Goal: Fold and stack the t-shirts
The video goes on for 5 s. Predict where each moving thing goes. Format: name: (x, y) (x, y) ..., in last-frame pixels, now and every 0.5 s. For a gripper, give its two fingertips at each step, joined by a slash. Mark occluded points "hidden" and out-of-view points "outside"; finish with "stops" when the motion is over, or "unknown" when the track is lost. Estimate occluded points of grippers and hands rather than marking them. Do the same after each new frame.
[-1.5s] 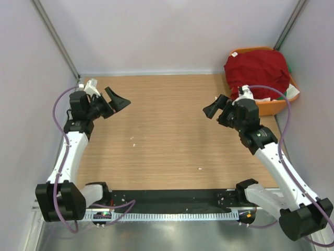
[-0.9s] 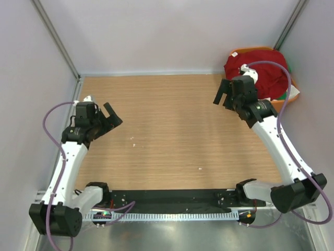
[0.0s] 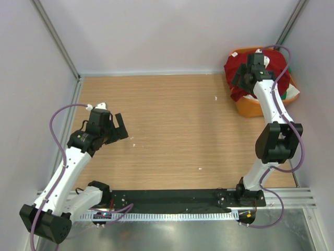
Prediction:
red t-shirt: (257, 74) (258, 73) (257, 74) (220, 104) (190, 129) (190, 129) (190, 129) (189, 125) (188, 123) (181, 129) (175, 134)
robot's left gripper: (109, 138)/(127, 132) (109, 139)/(127, 133) (109, 139)/(127, 133) (106, 139)/(124, 133) (117, 144)/(133, 139) (170, 154)/(187, 157) (181, 150)/(192, 152) (176, 148)/(177, 149) (152, 149)/(154, 149) (143, 161)/(144, 162) (139, 162)/(148, 164)
robot's right gripper: (235, 85)/(249, 91) (239, 87)/(243, 88) (230, 57)/(231, 58) (210, 48)/(235, 51) (197, 125)/(216, 126) (214, 126)/(233, 131) (215, 129)/(233, 135) (213, 129)/(231, 134) (205, 131)/(222, 136) (187, 140)/(200, 140) (187, 137)/(197, 137)

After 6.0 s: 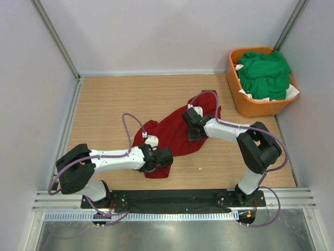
red t-shirt: (175, 134) (175, 134) (175, 134) (178, 131) (181, 128) (181, 134) (178, 145) (181, 151) (191, 155) stops
robot's left gripper: (137, 166)/(145, 167) (136, 165)/(147, 167) (140, 164)/(152, 165) (145, 163)/(154, 165) (146, 155)/(146, 155) (111, 103)/(111, 103) (42, 97)/(42, 96) (88, 69)/(91, 69) (103, 107)/(119, 101) (112, 137)/(128, 133) (119, 140)/(132, 136)
robot's right gripper: (193, 138)/(193, 138) (198, 129)/(198, 129) (204, 131)/(204, 131) (206, 132)/(206, 132) (208, 129)/(208, 129) (248, 95)/(248, 95) (305, 105)/(305, 105) (225, 73)/(226, 73) (213, 85)/(230, 91) (210, 110)/(228, 115) (212, 115)/(230, 121)

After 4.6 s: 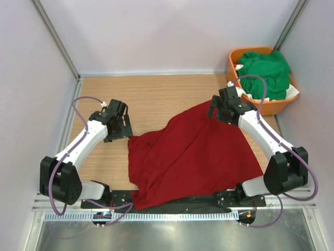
red t-shirt: (193, 156) (193, 156) (193, 156) (189, 155) (183, 153) (183, 153) (183, 153) (182, 152) (180, 144) (177, 138) (176, 136)
robot's left gripper: (113, 140)/(129, 136) (122, 143)/(135, 140) (129, 148)/(135, 146) (131, 123)/(131, 123) (116, 110)/(128, 104) (129, 121)/(142, 115) (139, 125)/(149, 120) (144, 121)/(146, 120) (142, 89)/(153, 87) (128, 106)/(143, 104) (132, 108)/(146, 105)
robot's right gripper: (211, 116)/(228, 121) (212, 118)/(230, 123) (214, 120)/(232, 125) (215, 121)/(233, 126) (210, 121)/(228, 124) (202, 121)/(219, 125) (204, 126)/(221, 129) (204, 126)/(221, 129) (204, 128)/(221, 130) (202, 124)/(219, 126) (191, 109)/(207, 110)

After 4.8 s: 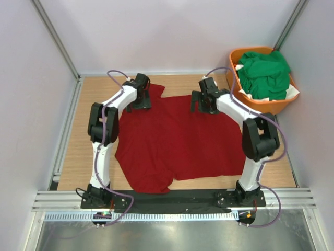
red t-shirt: (177, 138) (174, 130) (172, 120) stops
robot's left gripper: (132, 112)/(146, 109) (126, 101)/(139, 98) (113, 95)/(128, 90) (116, 118)/(134, 112) (135, 167)/(152, 164) (150, 169)/(153, 169) (141, 144)/(161, 146) (141, 171)/(158, 174) (160, 174)/(175, 178) (160, 174)/(161, 174) (151, 167)/(151, 167)
robot's right gripper: (194, 111)/(210, 113) (187, 101)/(202, 103) (184, 90)/(198, 94) (177, 105)/(194, 106) (192, 144)/(209, 146) (196, 146)/(214, 149) (197, 147)/(215, 149) (196, 148)/(214, 150) (196, 148)/(214, 149) (197, 148)/(215, 150) (211, 144)/(230, 150)

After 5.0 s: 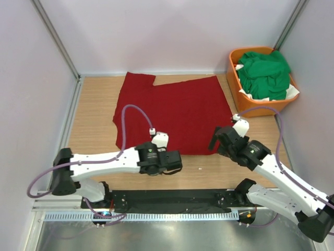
robot's left gripper: (151, 167)/(151, 167) (138, 178)/(139, 178) (144, 180)/(144, 180) (143, 179)/(144, 179) (138, 176)/(138, 176) (145, 148)/(145, 148) (144, 129)/(144, 129) (130, 118)/(130, 119) (130, 110)/(132, 111) (111, 115)/(122, 116) (121, 138)/(131, 140)
robot's right gripper: (211, 144)/(230, 150) (220, 149)/(236, 160) (225, 160)/(234, 168) (227, 160)/(228, 162) (232, 153)/(232, 153) (233, 141)/(233, 141) (231, 121)/(231, 121) (228, 118)/(228, 118) (221, 108)/(230, 113) (220, 106)/(233, 114) (209, 122)/(222, 128)

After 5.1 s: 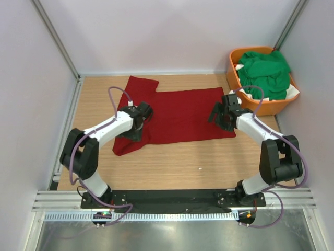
red t-shirt: (171, 116) (171, 116) (171, 116) (170, 116) (169, 117) (172, 118) (175, 120) (177, 121) (179, 125) stops
robot's left gripper: (121, 138)/(132, 140) (120, 140)/(127, 142) (122, 142)/(132, 145) (125, 142)/(125, 142) (111, 141)/(112, 141) (91, 137)/(97, 134) (117, 142)/(124, 138) (121, 149)/(127, 146) (119, 155)/(126, 151) (132, 125)/(139, 126) (136, 125)/(143, 127)
robot's right gripper: (209, 122)/(222, 128) (208, 123)/(221, 128) (211, 123)/(223, 129) (211, 122)/(223, 128) (212, 121)/(224, 128) (218, 129)/(231, 137) (217, 122)/(230, 130) (216, 134)/(228, 142) (220, 143)/(232, 153) (221, 138)/(234, 147) (220, 140)/(233, 148)

